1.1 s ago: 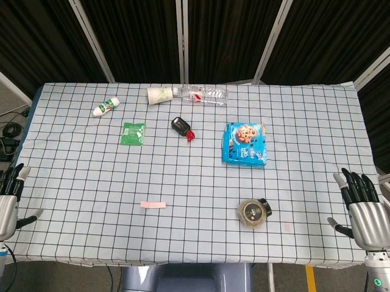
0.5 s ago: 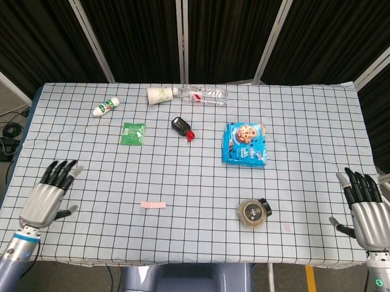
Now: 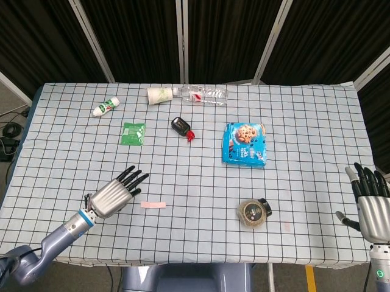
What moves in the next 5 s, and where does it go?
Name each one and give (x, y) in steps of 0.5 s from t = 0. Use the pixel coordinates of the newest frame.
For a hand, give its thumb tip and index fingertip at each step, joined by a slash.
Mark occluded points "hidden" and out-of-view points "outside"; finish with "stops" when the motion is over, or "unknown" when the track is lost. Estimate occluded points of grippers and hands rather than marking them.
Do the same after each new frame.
pink paper strip: (149, 205) (149, 205) (149, 205) (149, 204) (150, 196) (167, 172) (198, 156) (205, 154) (210, 153) stops
pink paper strip: (155, 205) (155, 205) (155, 205) (155, 204) (156, 197) (172, 172) (202, 156) (207, 156) (212, 156) (216, 155) (216, 156)
left hand: (129, 202)/(135, 198) (140, 205)/(145, 202) (144, 206)/(147, 204) (144, 205)/(148, 203) (147, 197)/(151, 194) (165, 172)/(167, 169) (193, 154)/(195, 151) (203, 150)/(205, 147) (207, 150)/(209, 146) stops
right hand: (337, 213)/(347, 168) (342, 211)/(354, 166) (345, 210)/(358, 165) (346, 211)/(359, 166) (337, 210)/(348, 164) (298, 199)/(298, 156) (249, 183)/(245, 148) (226, 178)/(224, 150) (216, 170)/(215, 154) (216, 165)/(215, 154) (218, 163)/(218, 154)

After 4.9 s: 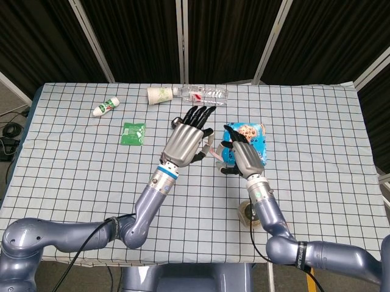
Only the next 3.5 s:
pink paper strip: (212, 152) (212, 153) (213, 155) (212, 157) (209, 150) (196, 140) (165, 152) (142, 161)
pink paper strip: (216, 156) (217, 155) (217, 157) (218, 159) (224, 158) (234, 160) (244, 178) (256, 188)
left hand: (208, 148)/(210, 145) (208, 148)/(210, 146) (208, 149)/(210, 147) (208, 150)/(210, 147) (204, 147)/(206, 144) (192, 141)/(194, 137) (165, 156)/(170, 140) (129, 164)/(132, 128)
right hand: (218, 163)/(218, 155) (219, 162)/(219, 154) (220, 161)/(219, 155) (220, 162)/(218, 158) (225, 162)/(224, 158) (238, 163)/(237, 159) (251, 177)/(250, 158) (262, 186)/(259, 148)

